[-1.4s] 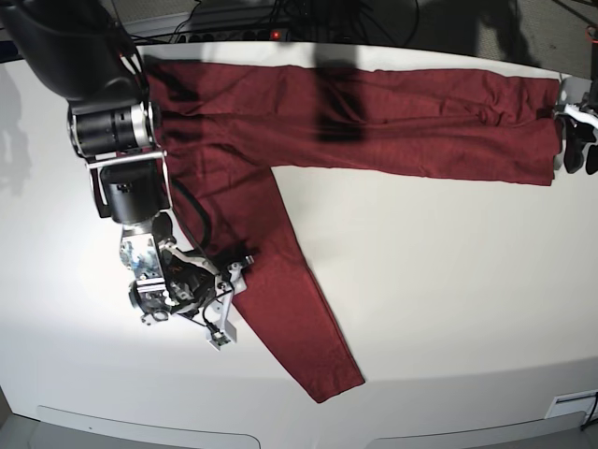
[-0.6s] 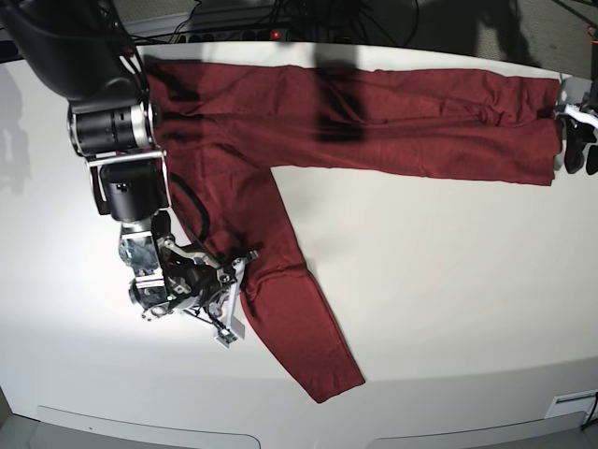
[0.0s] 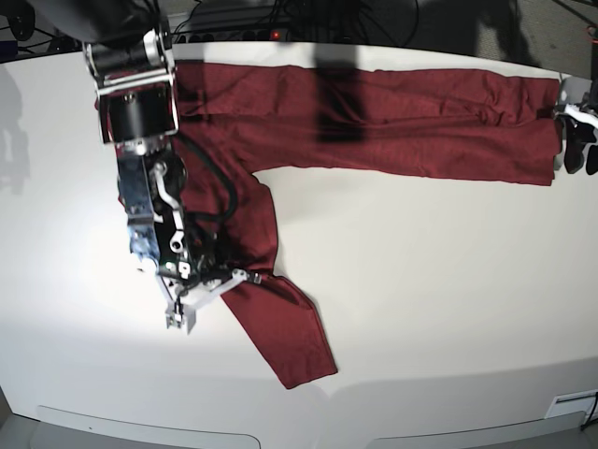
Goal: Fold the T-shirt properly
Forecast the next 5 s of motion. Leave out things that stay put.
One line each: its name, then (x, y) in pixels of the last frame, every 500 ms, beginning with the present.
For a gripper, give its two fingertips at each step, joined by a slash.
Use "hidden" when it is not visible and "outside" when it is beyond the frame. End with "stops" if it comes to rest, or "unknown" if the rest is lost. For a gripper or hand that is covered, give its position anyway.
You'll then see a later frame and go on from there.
dark red long-sleeved T-shirt: (295, 159) (304, 153) (312, 146) (318, 142) (318, 142) (318, 142) (318, 142) (318, 142) (318, 142) (318, 138) (319, 134)
robot's left gripper: (583, 171)/(566, 169) (584, 172)/(566, 169) (584, 172)/(566, 169) (583, 171)/(566, 169) (582, 169)/(565, 167) (557, 170)/(540, 167) (472, 210)/(454, 204) (367, 217)/(349, 204) (301, 221)/(281, 205) (302, 214)/(285, 198) (319, 220)/(319, 219)
robot's right gripper: (278, 276)/(277, 277) (341, 217)/(340, 218) (423, 158)/(422, 159) (452, 141)/(452, 143) (461, 118)/(450, 149) (383, 206)/(369, 238) (269, 231)/(252, 260) (209, 246)/(189, 268) (201, 231)/(182, 251) stops

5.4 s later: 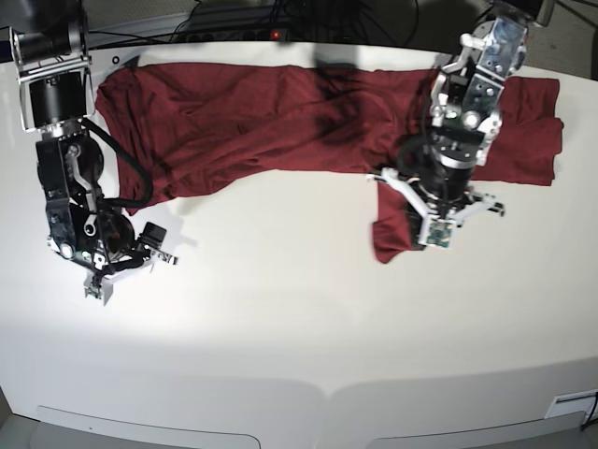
robot's left gripper: (406, 245)/(405, 244) (500, 203)/(499, 203) (525, 147)/(524, 147) (564, 136)/(541, 142) (567, 146)/(544, 147) (556, 138)/(541, 137) (541, 128)/(530, 129) (513, 124)/(512, 124) (525, 126)/(519, 126) (535, 133)/(531, 134) (547, 129)/(539, 128)
robot's right gripper: (203, 231)/(183, 251) (205, 231)/(185, 251) (205, 232)/(185, 251) (205, 232)/(185, 251) (204, 232)/(185, 251) (202, 229)/(183, 248) (201, 228)/(182, 247) (201, 228)/(182, 247) (198, 224)/(179, 243) (197, 223)/(178, 242) (196, 220)/(177, 240)

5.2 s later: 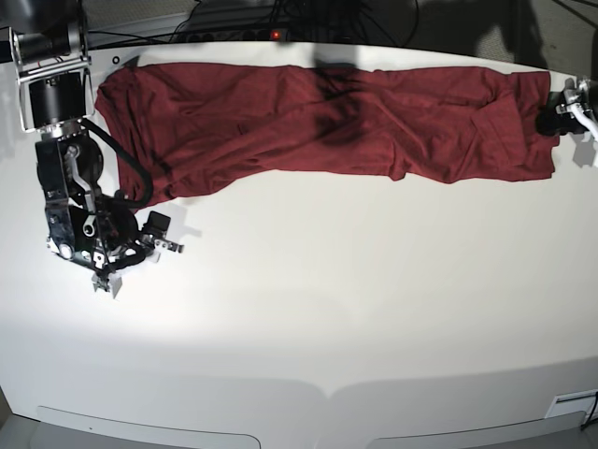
dark red long-sleeved T-shirt: (313, 123) (310, 123) (314, 125) (336, 128) (361, 129) (361, 129) (360, 129) (359, 129) (357, 132) (358, 131) (310, 132)
robot's left gripper: (542, 121)/(535, 120) (524, 126)/(520, 126) (503, 127)/(502, 127) (575, 152)/(574, 152) (587, 133)/(580, 131) (591, 121)/(580, 119) (583, 121)/(575, 123) (557, 125)/(551, 128) (561, 141)/(559, 142) (569, 137)/(568, 138) (460, 166)/(458, 164)

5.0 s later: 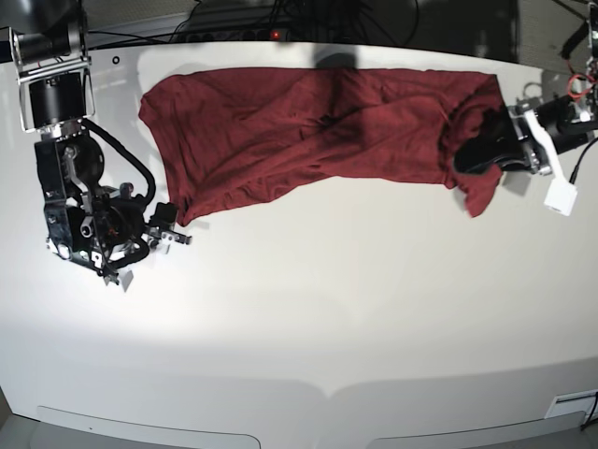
dark red long-sleeved T-shirt: (310, 132) (303, 133) (300, 133) (299, 133) (299, 133) (299, 133) (292, 133) (294, 132) (296, 132) (296, 132) (301, 147)
robot's left gripper: (460, 166)/(458, 164) (362, 133)/(360, 131) (340, 147)/(327, 135) (410, 129)/(394, 112) (420, 124)/(398, 110) (428, 119)/(424, 117) (329, 107)/(329, 106) (276, 91)/(275, 90) (302, 121)/(280, 100) (401, 130)/(378, 121) (417, 153)/(394, 146)
robot's right gripper: (197, 212)/(179, 231) (197, 212)/(179, 231) (197, 212)/(179, 231) (198, 213)/(180, 232) (198, 213)/(180, 233) (198, 213)/(180, 233) (199, 214)/(180, 233) (199, 214)/(180, 233) (199, 214)/(180, 233) (212, 206)/(194, 224) (174, 172)/(158, 190)

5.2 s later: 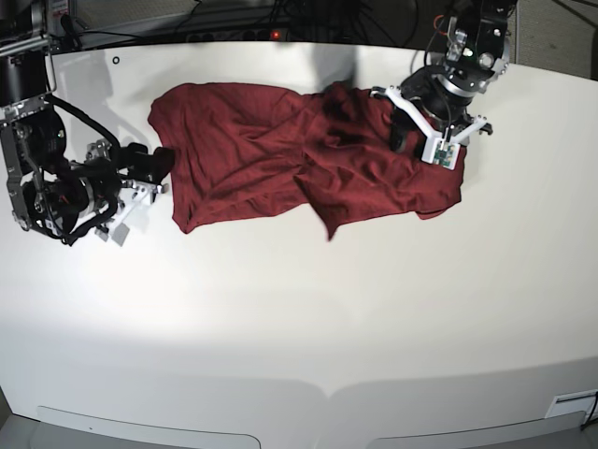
dark red long-sleeved T-shirt: (304, 155) (304, 155) (304, 155) (310, 155) (322, 153) (339, 155) (359, 160) (379, 164) (387, 166) stops
robot's left gripper: (417, 153)/(394, 146) (417, 152)/(394, 145) (417, 152)/(394, 145) (417, 152)/(394, 145) (417, 152)/(394, 145) (417, 150)/(394, 142) (409, 146)/(387, 137) (402, 142)/(380, 132) (376, 139)/(355, 127) (376, 149)/(355, 138) (379, 154)/(357, 143)
robot's right gripper: (175, 159)/(159, 176) (173, 155)/(157, 173) (191, 155)/(174, 172) (212, 138)/(197, 156) (234, 112)/(225, 126) (231, 159)/(229, 161) (316, 184)/(314, 187) (429, 201)/(427, 205) (504, 153)/(503, 158) (545, 107)/(544, 112) (556, 86)/(555, 117)

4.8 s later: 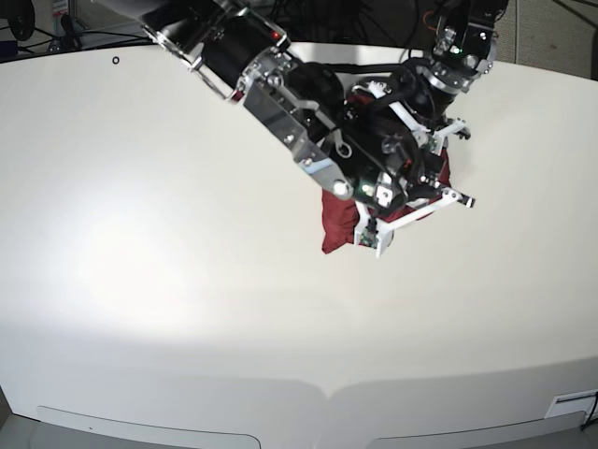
dark red long-sleeved T-shirt: (387, 167) (386, 167) (391, 167) (415, 168) (417, 167) (420, 166) (420, 166) (420, 166) (422, 164) (427, 164) (427, 164)
robot's left gripper: (376, 152)/(355, 141) (382, 180)/(359, 167) (408, 151)/(386, 140) (467, 153)/(444, 147) (489, 174)/(465, 169) (545, 175)/(511, 165) (488, 178)/(456, 155) (444, 151)/(418, 121) (459, 149)/(435, 121) (487, 177)/(458, 150) (482, 157)/(460, 135)
robot's right gripper: (549, 103)/(549, 108) (571, 99)/(571, 135) (545, 208)/(536, 244) (369, 304)/(352, 330) (259, 279)/(242, 298) (259, 276)/(241, 296) stops

